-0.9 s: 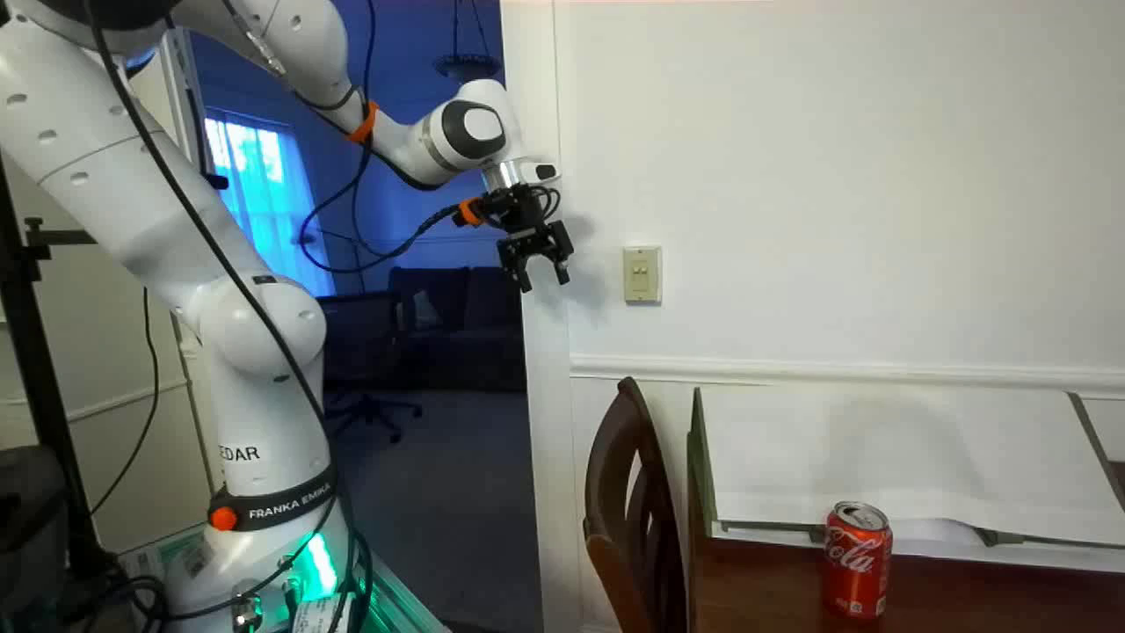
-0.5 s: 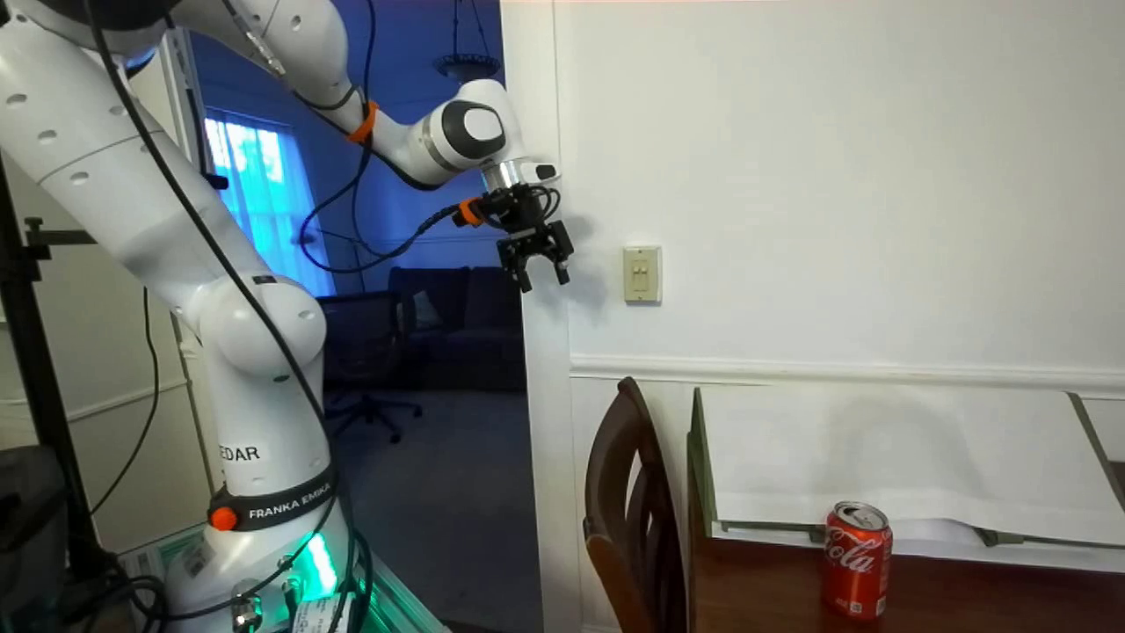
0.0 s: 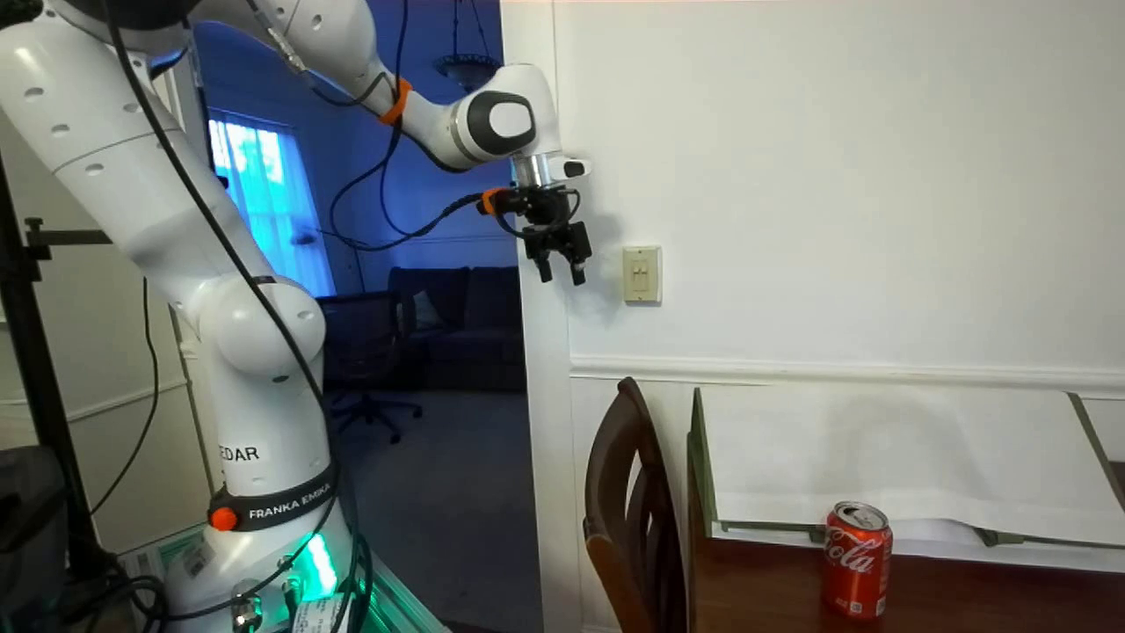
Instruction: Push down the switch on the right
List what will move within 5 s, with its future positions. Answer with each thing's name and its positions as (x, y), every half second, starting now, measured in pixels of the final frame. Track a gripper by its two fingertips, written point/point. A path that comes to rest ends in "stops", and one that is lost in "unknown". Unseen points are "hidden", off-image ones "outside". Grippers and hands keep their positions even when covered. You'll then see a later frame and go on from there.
gripper: (580, 283)/(550, 281) (616, 287)/(590, 278) (619, 290)/(603, 268) (634, 310)/(622, 280) (643, 316)/(631, 285) (634, 307)/(628, 271) (638, 306)/(634, 267) (641, 304)/(640, 264) (642, 307)/(641, 268) stops

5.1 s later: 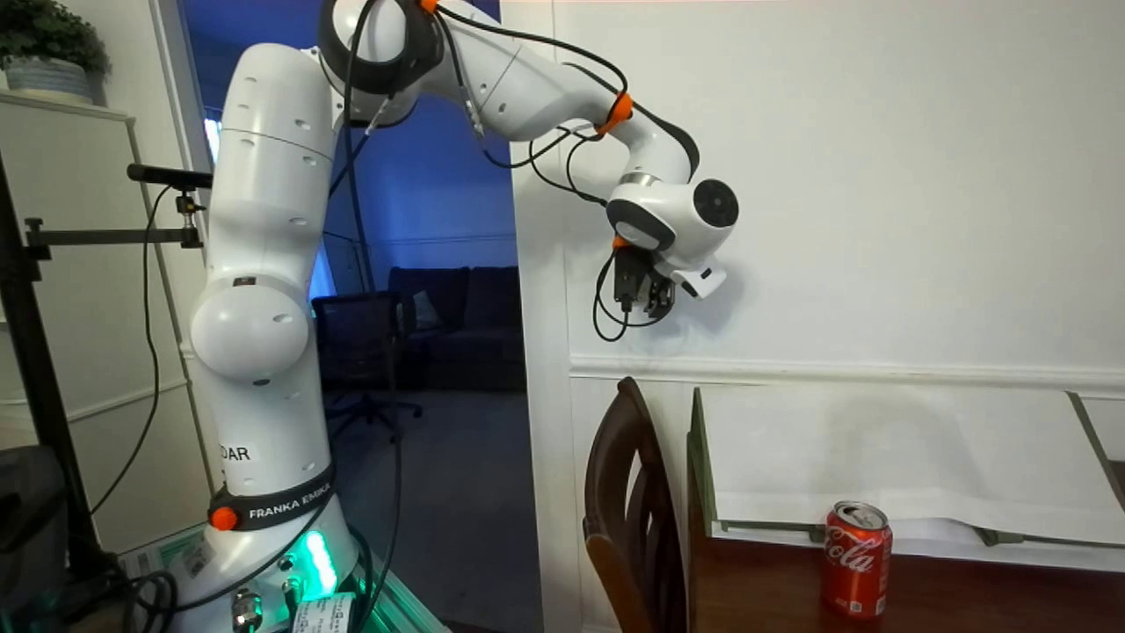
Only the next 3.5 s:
gripper: (646, 312)/(646, 273) (647, 312)/(647, 274) (648, 321)/(648, 283) (649, 342)/(649, 304) (662, 327)/(653, 292) (670, 281)/(644, 260) (639, 234)/(605, 227) (608, 220)/(571, 217)

